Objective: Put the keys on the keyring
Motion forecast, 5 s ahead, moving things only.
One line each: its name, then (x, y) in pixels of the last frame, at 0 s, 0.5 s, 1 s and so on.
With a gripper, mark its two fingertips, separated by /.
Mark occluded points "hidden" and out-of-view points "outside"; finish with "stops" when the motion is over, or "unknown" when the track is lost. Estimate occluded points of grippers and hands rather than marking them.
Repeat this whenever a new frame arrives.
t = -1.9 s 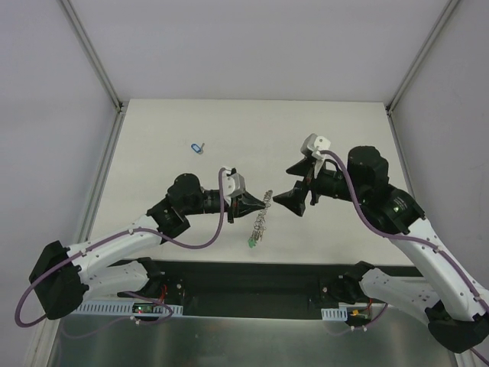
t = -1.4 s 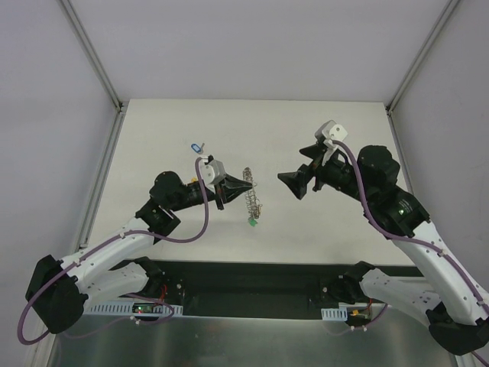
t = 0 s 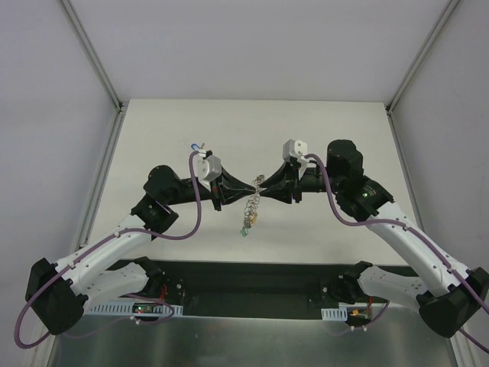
large metal keyring with small rings and tagged keys: (252, 203) (258, 204) (261, 204) (263, 203) (265, 205) (267, 208) stops
key with yellow tag: hidden hidden hidden hidden hidden (199, 187) (199, 187) (199, 187) (198, 188) (182, 203) (202, 207)
robot's left gripper: (256, 189)/(256, 189) (257, 189)/(257, 190) (253, 179)/(256, 191) (206, 170)/(230, 179) (180, 193)/(203, 185) (186, 193)/(194, 189) (194, 191)/(200, 188) (197, 187)/(200, 185) (196, 188)/(196, 188) (181, 199)/(181, 198) (205, 203)/(205, 203)
robot's right gripper: (260, 192)/(260, 186) (259, 191)/(259, 188) (261, 192)/(261, 192) (266, 193)/(266, 193) (268, 194)/(268, 194) (269, 196)/(269, 196) stops

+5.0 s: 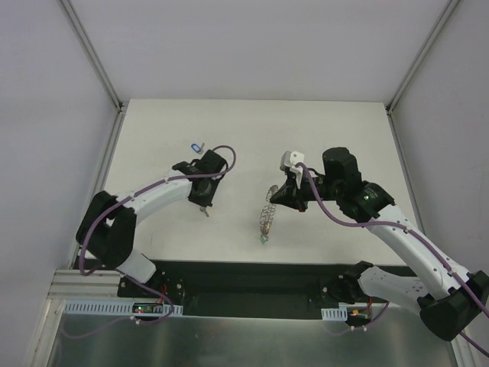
key with yellow tag: (202, 207) (227, 206) (228, 206) (228, 206) (228, 206) (228, 206) (228, 198) (232, 196) (239, 201) (245, 209) (249, 210)
robot's left gripper: (204, 203)/(205, 203) (229, 202)/(230, 203) (228, 200)/(231, 201) (227, 199)/(231, 200) (227, 201)/(229, 201) (228, 202)/(229, 202) (226, 190)/(227, 190) (231, 188)/(231, 189) (239, 194)/(239, 194) (245, 202)/(245, 203) (251, 205)/(251, 206)

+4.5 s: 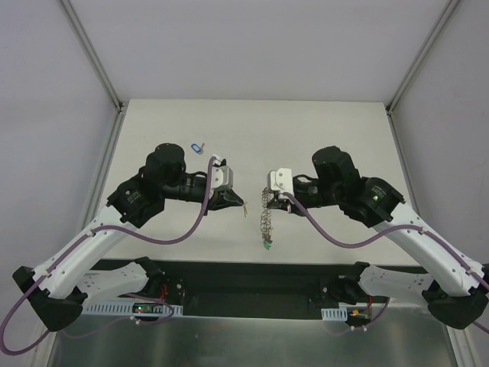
key with yellow tag: (245, 209) (249, 210) (253, 211) (255, 210) (256, 209) stops
robot's left gripper: (245, 202)/(245, 203) (251, 205)/(251, 206) (255, 204)/(255, 205) (257, 204)/(257, 205) (257, 202)/(257, 202) stops

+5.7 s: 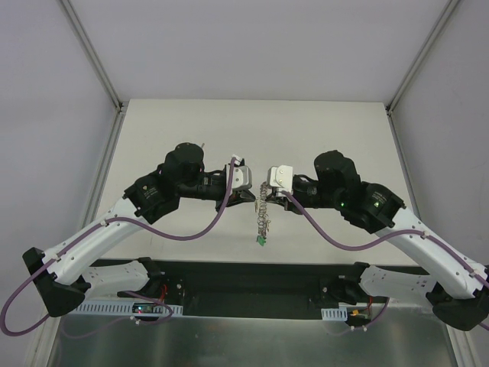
large metal keyring with small rings and tagged keys: (263, 211) (277, 207) (297, 201) (307, 193) (315, 189) (314, 192) (307, 196) (295, 201) (272, 202) (265, 204) (264, 205)
key with yellow tag: (257, 206) (251, 213) (247, 222) (265, 222) (283, 206) (287, 206) stops
robot's left gripper: (257, 198)/(257, 199) (255, 200)/(255, 200) (248, 219)/(248, 219) (267, 216)/(267, 216) (288, 194)/(289, 195) (281, 207)/(281, 207) (271, 205)/(278, 212) (257, 183)/(267, 197) (253, 178)/(257, 197) (258, 186)/(258, 198) (261, 185)/(261, 195)
robot's right gripper: (266, 199)/(266, 199) (272, 195)/(272, 194) (304, 181)/(304, 180) (320, 176)/(320, 176) (327, 173)/(328, 173) (327, 175)/(327, 175) (320, 178)/(320, 178) (300, 188)/(301, 188) (276, 190)/(276, 189) (267, 190)/(267, 189) (265, 190)/(265, 190)

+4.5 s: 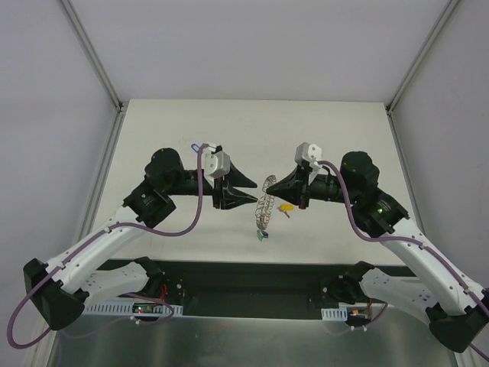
large metal keyring with small rings and tagged keys: (265, 204) (264, 205) (263, 205) (256, 208) (239, 211) (227, 211) (226, 211) stops
robot's left gripper: (258, 186)/(258, 198) (261, 185)/(261, 195) (263, 188)/(263, 191) (253, 190)/(253, 191) (233, 201)/(233, 202) (225, 198)/(226, 198) stops
robot's right gripper: (267, 190)/(267, 189) (265, 190)/(265, 190) (263, 192)/(263, 192) (267, 193)/(273, 177) (284, 192)/(296, 181) (282, 206)/(291, 199) (280, 204)/(288, 198) (275, 204)/(284, 196) (274, 203)/(284, 195) (283, 213)/(293, 204) (289, 217)/(300, 208)

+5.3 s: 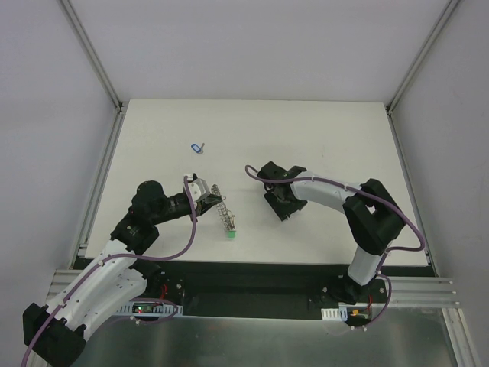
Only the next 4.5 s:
robot's right gripper: (287, 217)/(299, 209) (292, 213)/(304, 205) (295, 199)/(306, 192) (298, 200)/(310, 195) (286, 205)/(296, 205) (284, 208)/(291, 208) (283, 208)/(288, 208) (284, 208)/(288, 208) (287, 209)/(288, 209) (290, 209)/(290, 209)

